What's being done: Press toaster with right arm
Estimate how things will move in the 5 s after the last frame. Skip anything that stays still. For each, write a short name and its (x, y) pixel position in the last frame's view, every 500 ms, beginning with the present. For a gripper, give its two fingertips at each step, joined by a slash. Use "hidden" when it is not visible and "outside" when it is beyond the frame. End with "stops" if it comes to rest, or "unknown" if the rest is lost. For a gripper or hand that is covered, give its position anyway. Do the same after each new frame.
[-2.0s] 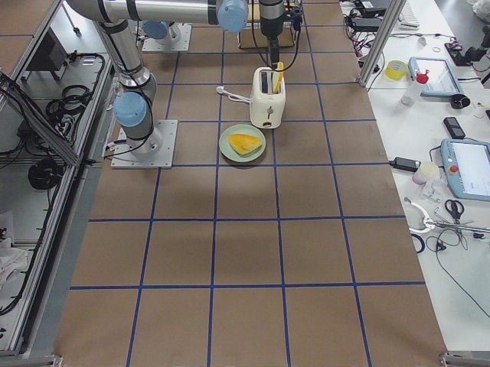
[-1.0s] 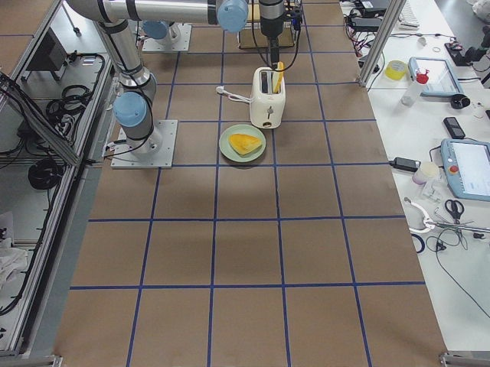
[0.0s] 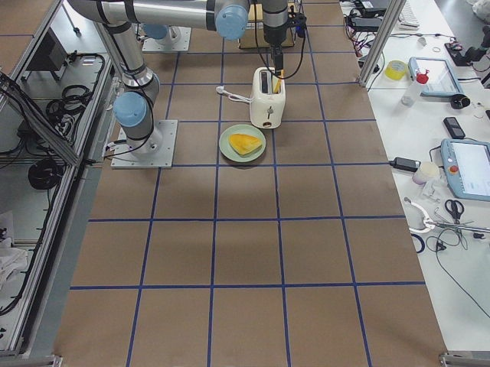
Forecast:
robot's right gripper: (274, 59)/(278, 75) (283, 73)/(288, 89) (294, 84)/(294, 84) (291, 94)/(291, 94) (276, 106)/(276, 106) (268, 110)/(268, 110) (273, 104)/(273, 104) (273, 106)/(273, 106) (273, 105)/(273, 106) (271, 106)/(271, 106) (269, 111)/(269, 111)

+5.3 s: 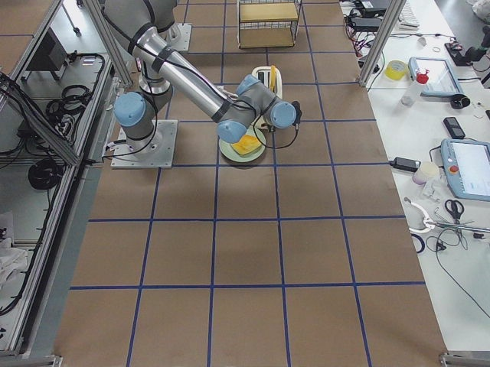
robot's right gripper: (267, 116)/(267, 116) (264, 123)/(264, 123) (262, 125)/(262, 125) (262, 126)/(262, 126) (268, 115)/(268, 115) (274, 101)/(274, 101) (273, 90)/(273, 98) (275, 77)/(272, 97) (278, 59)/(272, 76) (278, 48)/(272, 64) (274, 43)/(274, 59)

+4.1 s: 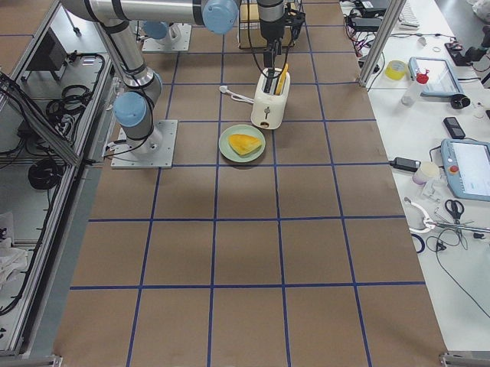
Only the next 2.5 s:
robot's right gripper: (278, 57)/(272, 74) (277, 47)/(272, 63) (274, 43)/(275, 59) (276, 45)/(278, 61) (275, 47)/(277, 63) (272, 47)/(273, 63)

